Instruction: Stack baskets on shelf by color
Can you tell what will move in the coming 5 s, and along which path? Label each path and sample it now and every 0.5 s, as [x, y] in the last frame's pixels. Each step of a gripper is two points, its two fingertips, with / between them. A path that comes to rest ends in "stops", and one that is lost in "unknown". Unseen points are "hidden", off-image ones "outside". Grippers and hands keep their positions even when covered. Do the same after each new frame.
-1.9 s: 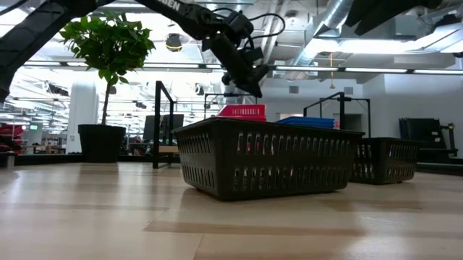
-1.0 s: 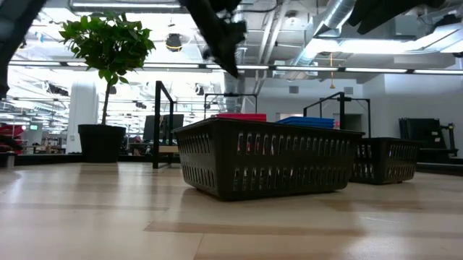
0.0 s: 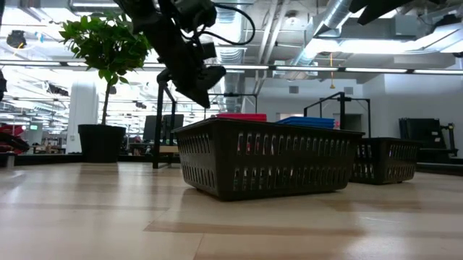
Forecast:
red plastic bin: [241, 129] [242, 129] [245, 129] [246, 129] [254, 129] [260, 129] stops
stack of red plastic bins: [241, 132] [242, 132] [245, 132] [246, 132] [254, 132] [260, 132] stops
robot's left gripper: [207, 111]/[207, 111] [209, 113]/[209, 113] [215, 90]/[215, 90] [212, 132]/[212, 132] [232, 132]/[232, 132] [240, 131]/[240, 131] [231, 85]/[231, 85] [165, 19]/[165, 19] [139, 55]/[139, 55] [124, 78]/[124, 78] [138, 83]/[138, 83]
robot's right gripper: [350, 13]/[358, 25] [351, 13]/[360, 25] [351, 13]/[360, 25] [351, 13]/[359, 25] [352, 14]/[360, 26] [353, 12]/[361, 25] [353, 12]/[361, 25] [356, 25]/[364, 36] stops

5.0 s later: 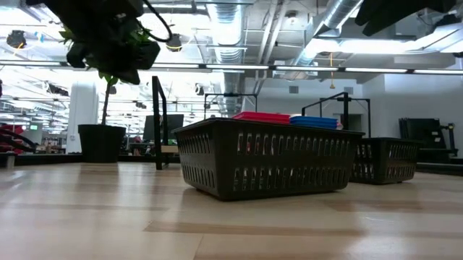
robot's left gripper: [138, 83]/[138, 83] [144, 85]/[144, 85] [157, 87]/[157, 87] [146, 54]/[146, 54] [144, 94]/[144, 94] [160, 98]/[160, 98] [164, 103]/[164, 103] [154, 89]/[154, 89] [142, 59]/[142, 59] stops
robot's right gripper: [355, 25]/[363, 35] [354, 23]/[363, 35] [354, 23]/[363, 35] [355, 23]/[363, 34] [354, 23]/[362, 34] [355, 22]/[363, 34] [354, 20]/[362, 32] [333, 31]/[343, 40] [249, 45]/[258, 52] [208, 86]/[217, 88] [203, 119]/[212, 118]

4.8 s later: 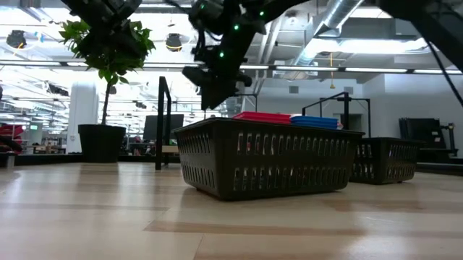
black slotted basket: hidden hidden hidden hidden hidden hidden hidden hidden [92, 40] [163, 30] [208, 52]
robot's left gripper: [141, 57]/[141, 57] [141, 57]/[141, 57] [141, 57]/[141, 57] [109, 69]/[109, 69] outside outside outside outside [32, 74]/[32, 74] [178, 35]/[178, 35] [208, 58]/[208, 58]
robot's right gripper: [204, 107]/[213, 107] [207, 129]/[216, 127] [210, 123]/[218, 123] [251, 30]/[257, 33] outside outside outside outside outside outside outside

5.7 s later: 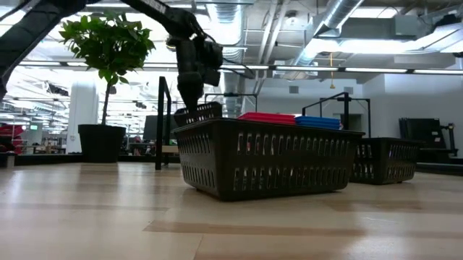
black slotted basket: [199, 118] [205, 133] stops
robot's left gripper: [194, 119]/[194, 119] [198, 127]/[198, 127] [205, 103]/[206, 100] [231, 50]/[226, 40] [218, 102]/[212, 95] [241, 116]/[240, 109] [261, 102]/[255, 97] [311, 67]/[298, 68] [327, 55]/[313, 58] [333, 105]/[320, 110] [322, 148]/[308, 155]

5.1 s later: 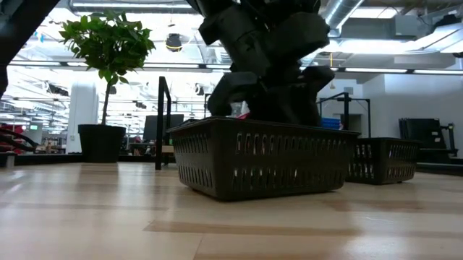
black slotted basket: [261, 157] [252, 124] [241, 58] [214, 74] [214, 97] [208, 108] [207, 113] [207, 118] [207, 126] [206, 128] [206, 130]
robot's left gripper: [322, 146]/[308, 152] [294, 158]/[294, 158] [240, 61]/[240, 61] [202, 70]/[202, 70] [201, 96]/[201, 96] [194, 109]/[194, 109] [193, 113]/[193, 113] [193, 113]/[194, 113] [195, 109]/[198, 106] [191, 117]/[191, 116] [201, 103]/[201, 103]

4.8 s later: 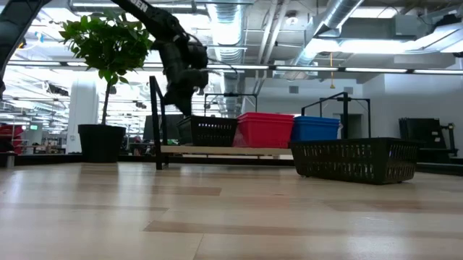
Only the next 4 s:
red plastic bin: [265, 129] [265, 129] [265, 129] [265, 129] [265, 129] [265, 129] [264, 129] [259, 127] [253, 124]
stack of red plastic bins: [264, 132] [264, 132] [264, 132] [264, 132] [264, 132] [264, 132] [263, 132] [259, 131] [252, 128]
black slotted basket: [356, 160] [356, 160] [356, 160] [356, 160] [351, 160] [342, 160] [342, 160] [339, 160] [331, 160]
robot's left gripper: [188, 121]/[188, 120] [230, 74]/[230, 74] [283, 76]/[286, 70] [290, 129]/[300, 121] [287, 125]/[295, 112] [277, 132]/[284, 121] [291, 126]/[300, 123] [291, 158]/[298, 158] [292, 161]/[293, 161]
robot's right gripper: outside outside [404, 70]/[416, 69] [412, 115]/[425, 109] [372, 147]/[381, 143] [373, 120]/[380, 121] [398, 101]/[406, 101] [419, 98]/[427, 98] [423, 97]/[431, 97]

